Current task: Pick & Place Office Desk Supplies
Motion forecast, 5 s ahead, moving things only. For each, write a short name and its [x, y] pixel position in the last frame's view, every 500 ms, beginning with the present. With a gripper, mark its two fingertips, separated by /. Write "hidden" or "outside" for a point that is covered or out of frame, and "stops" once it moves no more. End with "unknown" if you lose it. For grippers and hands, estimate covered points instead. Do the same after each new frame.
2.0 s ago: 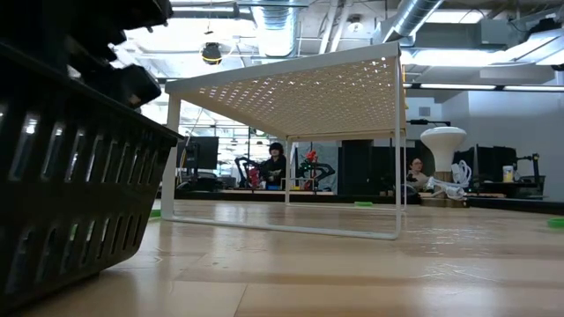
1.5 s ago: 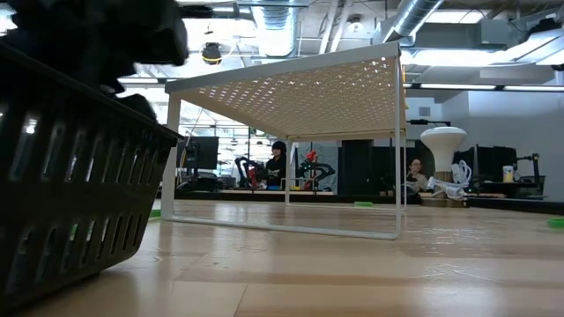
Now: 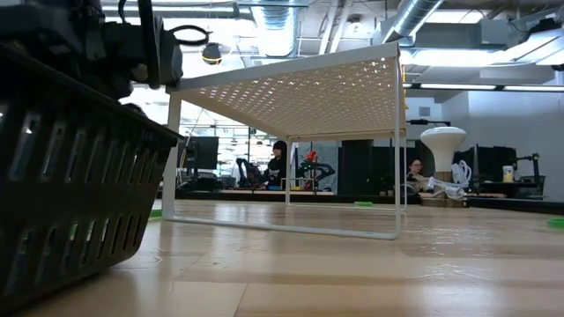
green plastic ring clip: [76, 232] [179, 214] [261, 201] stops
green plastic ring clip: hidden hidden hidden [78, 232] [78, 232] [78, 232] [78, 232] [107, 112] hidden hidden hidden
robot's left gripper: [116, 188]/[94, 184] [114, 171]/[97, 161] [115, 177]/[100, 165] [112, 211]/[98, 205] [123, 213]/[111, 209] [115, 228]/[105, 228] [113, 229]/[113, 229] [139, 119]/[139, 119] outside outside [47, 23]/outside

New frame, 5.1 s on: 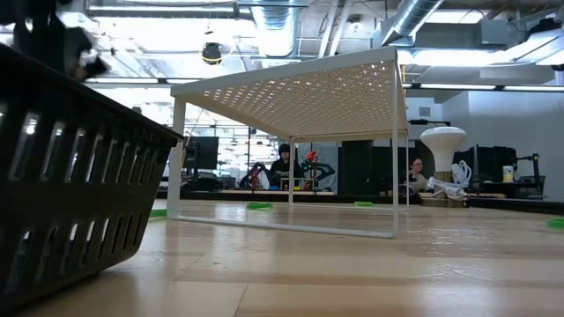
robot's left gripper: [61, 65]/[16, 21] [146, 161]/[153, 144] [148, 178]/[166, 158] [136, 179]/[171, 157] [144, 190]/[186, 174] [135, 206]/[179, 194] [131, 215]/[174, 204] [130, 221]/[162, 214] [138, 222]/[149, 219] [145, 218]/[145, 218] [136, 181]/[136, 181]

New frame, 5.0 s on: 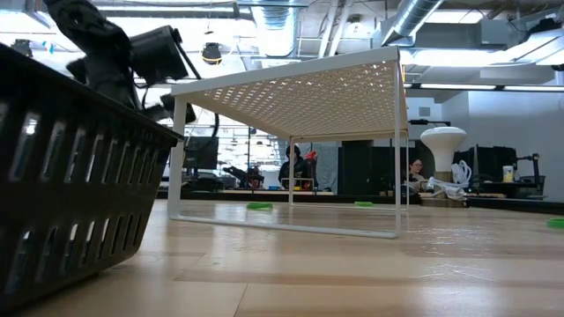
green plastic ring clip: hidden hidden [92, 33] [5, 12] hidden hidden [37, 255] stops
robot's left gripper: [136, 181]/[136, 181] [128, 115]/[128, 115] [103, 5]/[103, 5] outside outside outside [48, 88]/[43, 77] [48, 164]/[48, 164] [21, 180]/[21, 180] [29, 187]/[29, 187] [116, 105]/[116, 93]

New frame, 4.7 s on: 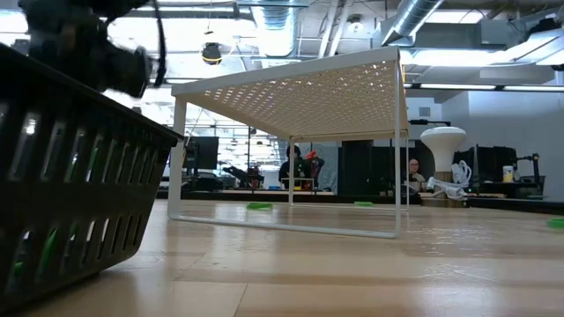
white perforated metal shelf: [299, 122] [299, 122] [299, 122] [299, 122] [299, 122] [299, 122] [299, 122] [302, 122] [313, 122] stops
robot's left gripper: [66, 156]/[66, 155] [94, 126]/[95, 115] [30, 159]/[30, 159] [52, 154]/[52, 154] [179, 56]/[179, 44] [249, 27]/[250, 9] [299, 84]/[301, 76] [321, 87]/[319, 80] [332, 105]/[333, 98] [333, 89]/[335, 80] [333, 89]/[334, 79]

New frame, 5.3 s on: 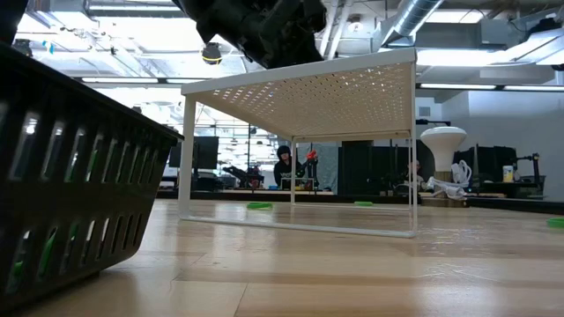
white perforated metal shelf: [309, 122] [310, 122] [294, 119] [287, 117] stops
robot's left gripper: [336, 98]/[336, 88] [337, 111]/[338, 103] [330, 106]/[330, 106] [321, 95]/[321, 95] [306, 58]/[306, 58] outside outside outside outside outside outside
robot's right gripper: outside outside outside outside outside outside outside outside outside [560, 37]/outside outside

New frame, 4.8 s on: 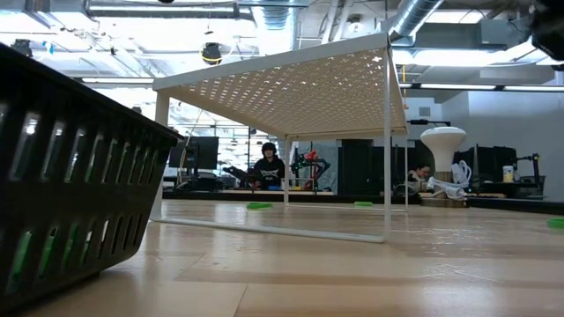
robot's right gripper: outside outside outside outside [519, 133]/[520, 133] outside outside outside outside outside outside

